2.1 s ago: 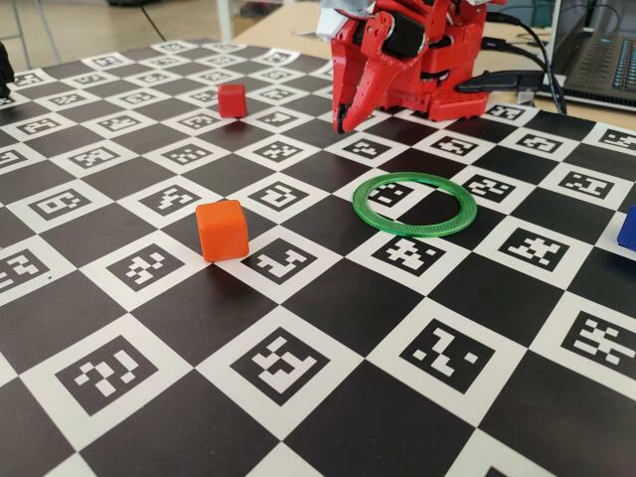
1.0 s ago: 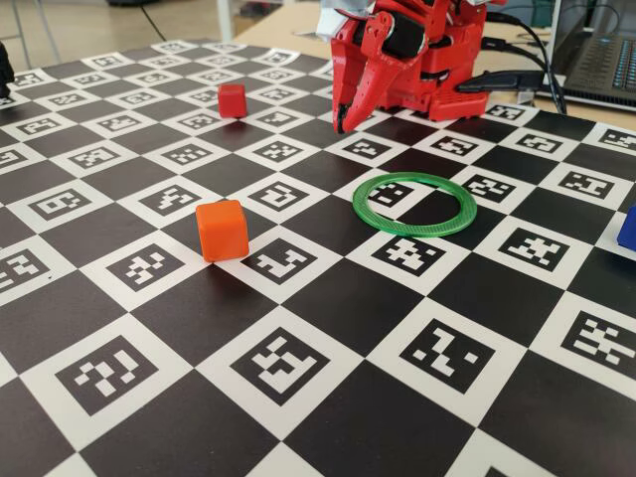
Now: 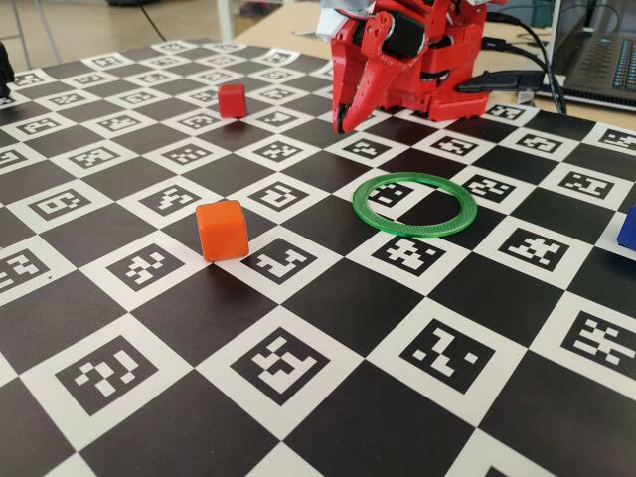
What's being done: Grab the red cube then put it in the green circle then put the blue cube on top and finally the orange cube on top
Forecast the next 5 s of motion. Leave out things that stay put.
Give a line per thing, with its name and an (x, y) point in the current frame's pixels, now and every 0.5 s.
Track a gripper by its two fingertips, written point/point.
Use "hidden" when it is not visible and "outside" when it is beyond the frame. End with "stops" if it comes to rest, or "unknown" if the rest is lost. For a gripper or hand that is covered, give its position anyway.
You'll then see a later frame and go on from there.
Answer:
red robot gripper: (346, 132)/(338, 132) (346, 132)/(338, 132) (346, 132)/(338, 132) (351, 133)/(342, 134) (366, 136)/(356, 139) (351, 132)/(342, 134) outside outside (226, 27)/(264, 20) (216, 78)/(256, 65) (210, 103)/(252, 87)

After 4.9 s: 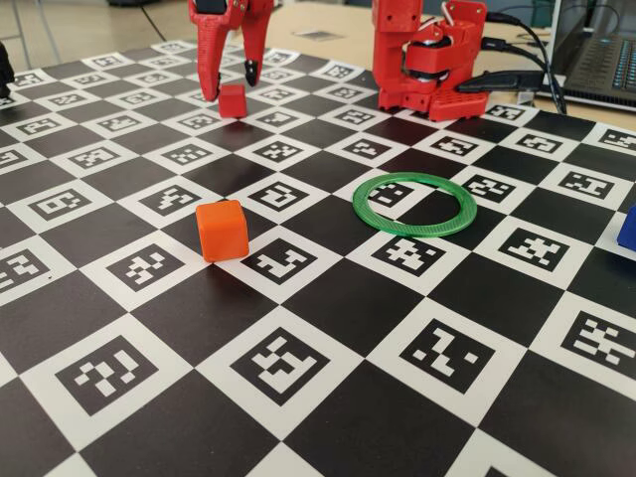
red cube: (232, 100) (232, 100) (232, 100) (232, 100) (232, 100) (232, 100) (234, 97) (231, 84) hidden hidden hidden
red robot gripper: (211, 100)/(252, 85) (208, 111)/(252, 95) (205, 117)/(258, 102) (193, 115)/(255, 106) (188, 112)/(254, 107) (197, 113)/(254, 108) (215, 108)/(253, 104) (212, 96)/(249, 91) outside outside outside

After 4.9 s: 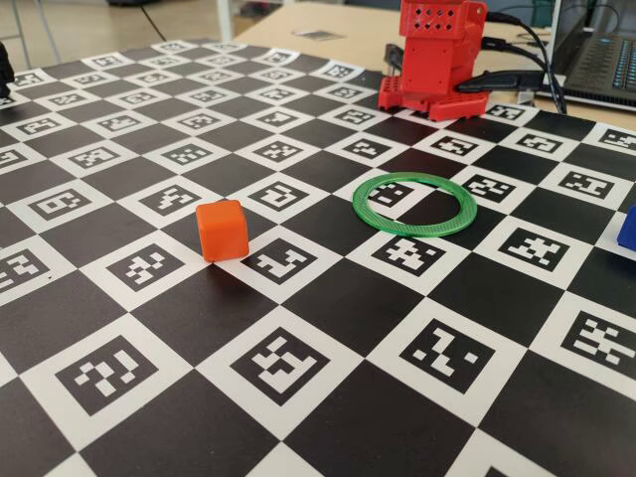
red cube: hidden (424, 66) (436, 140) (437, 170) (428, 175) (418, 179) (413, 184) stops
red robot gripper: outside (412, 85)/(433, 78) (427, 164)/(443, 149) (430, 194)/(444, 178) (419, 198)/(436, 182) (408, 203)/(428, 186) (403, 208)/(424, 191) (403, 208)/(424, 191) (399, 210)/(425, 191) (388, 188)/(422, 165) (367, 126)/(404, 104)

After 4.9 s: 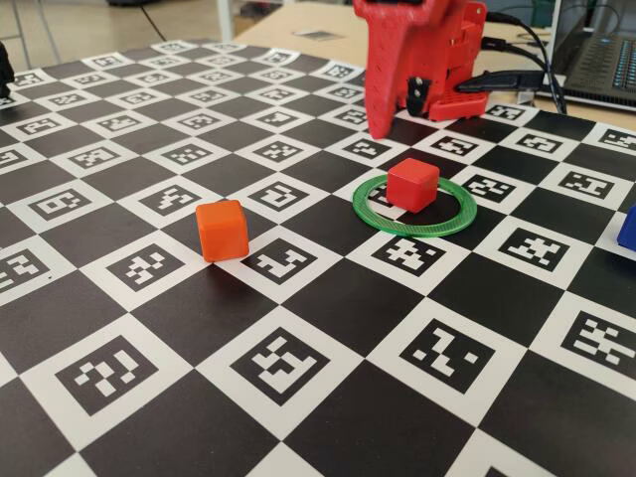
red robot gripper: (379, 138)/(414, 115) (319, 79)/(361, 59) (310, 77)/(346, 57) (330, 72)/(359, 54) (440, 59)/(446, 44) outside outside outside outside (624, 260)/(634, 224) (623, 261)/(634, 224)

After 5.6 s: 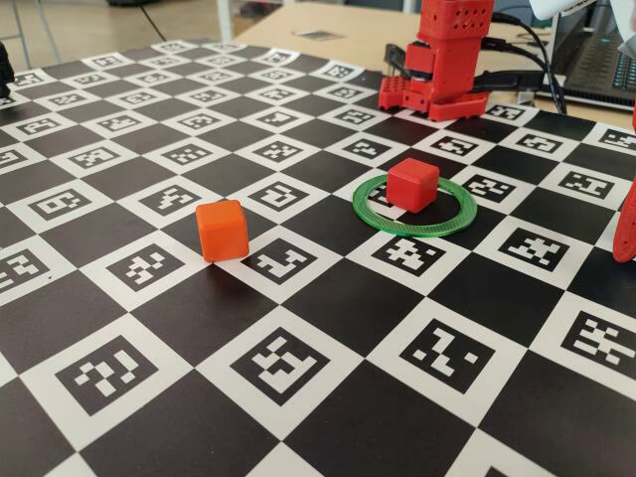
blue cube: hidden hidden (634, 231) (618, 175) (567, 90) (433, 71) (404, 105) (412, 108) (420, 124) (423, 135) (419, 140)
red robot gripper: (621, 261)/(634, 225) (630, 256)/(634, 224) (634, 253)/(634, 224) (623, 202)/(617, 174) (576, 117)/(567, 95) (424, 94)/(445, 79) (390, 126)/(419, 110) (398, 130)/(427, 113) (407, 146)/(434, 129) (412, 158)/(436, 140) (408, 162)/(432, 145)

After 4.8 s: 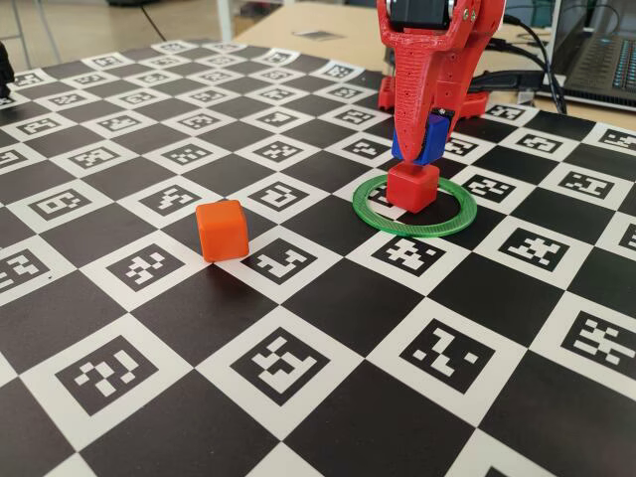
blue cube: (420, 138) (417, 144) (415, 147) (413, 149) stops
red robot gripper: (409, 160)/(433, 143) (405, 165)/(431, 148) (395, 168)/(431, 149) (383, 170)/(432, 148) (371, 172)/(433, 148) (343, 107)/(411, 93) (311, 25)/(384, 25) (217, 111)/(306, 97) (161, 206)/(262, 178) (148, 250)/(248, 218) (152, 253)/(250, 222)

